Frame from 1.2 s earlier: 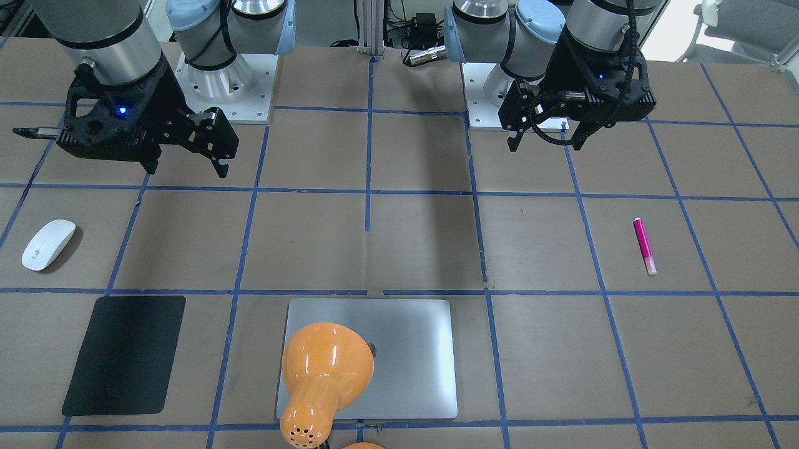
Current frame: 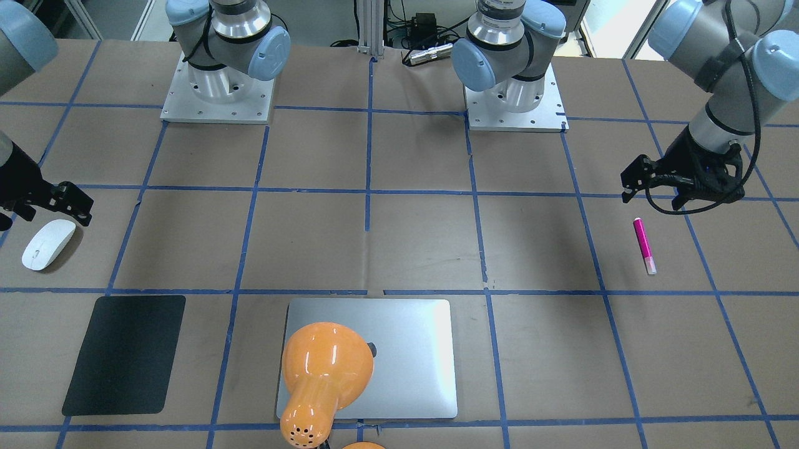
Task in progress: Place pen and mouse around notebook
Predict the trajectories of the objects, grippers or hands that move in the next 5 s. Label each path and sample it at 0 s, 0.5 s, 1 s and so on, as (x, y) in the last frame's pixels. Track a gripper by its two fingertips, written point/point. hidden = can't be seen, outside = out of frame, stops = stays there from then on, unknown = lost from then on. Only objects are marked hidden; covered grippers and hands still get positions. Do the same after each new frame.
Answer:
pink pen: (644, 246) (644, 246) (644, 246) (627, 244) (605, 241) (528, 238) (439, 235) (383, 239) (371, 238) stops
white computer mouse: (49, 244) (49, 244) (49, 244) (49, 244) (49, 244) (49, 244) (49, 244) (49, 244) (49, 242) (60, 273) (71, 306)
robot's left gripper: (669, 207)/(623, 201) (666, 236)/(626, 228) (658, 249)/(627, 243) (645, 249)/(638, 248) (612, 242)/(605, 243) (529, 247)/(523, 252) (432, 236)/(429, 242) (383, 236)/(381, 243) (372, 237)/(370, 244) (376, 233)/(369, 255) (420, 205)/(386, 232)
robot's right gripper: (87, 221)/(35, 216) (79, 230)/(31, 226) (76, 238)/(29, 234) (69, 243)/(21, 241) (59, 246)/(9, 243) (58, 247)/(8, 244) (61, 246)/(13, 243) (66, 250)/(19, 246) (62, 248)/(29, 245) (51, 249)/(20, 246) (87, 311)/(52, 310)

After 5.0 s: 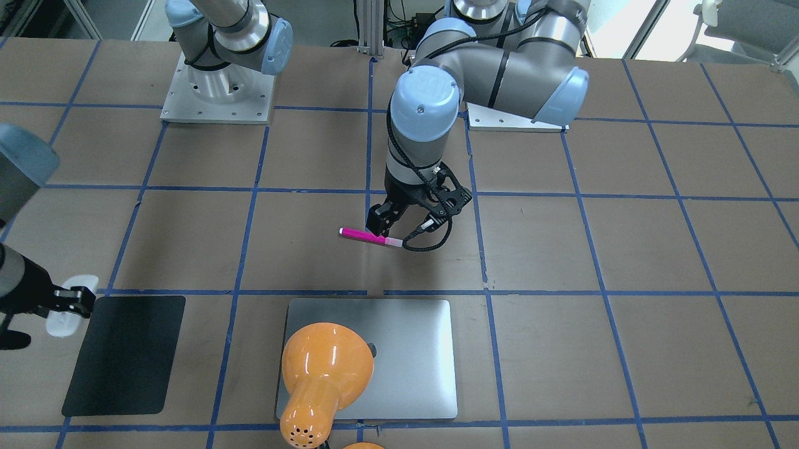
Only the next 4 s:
white computer mouse: (71, 306) (88, 317) (105, 328) (123, 339) stops
robot's left gripper: (420, 205)/(386, 232) (504, 173)/(453, 179) (540, 172)/(483, 170) (555, 180)/(496, 178) (560, 179)/(501, 178) (566, 180)/(507, 179) stops
robot's right gripper: (87, 311)/(52, 310) (132, 343)/(98, 345) (144, 345)/(97, 348) (135, 347)/(81, 351) (130, 338)/(69, 344) (139, 337)/(76, 344) (141, 337)/(79, 345) (142, 337)/(80, 346) (135, 338)/(71, 346)

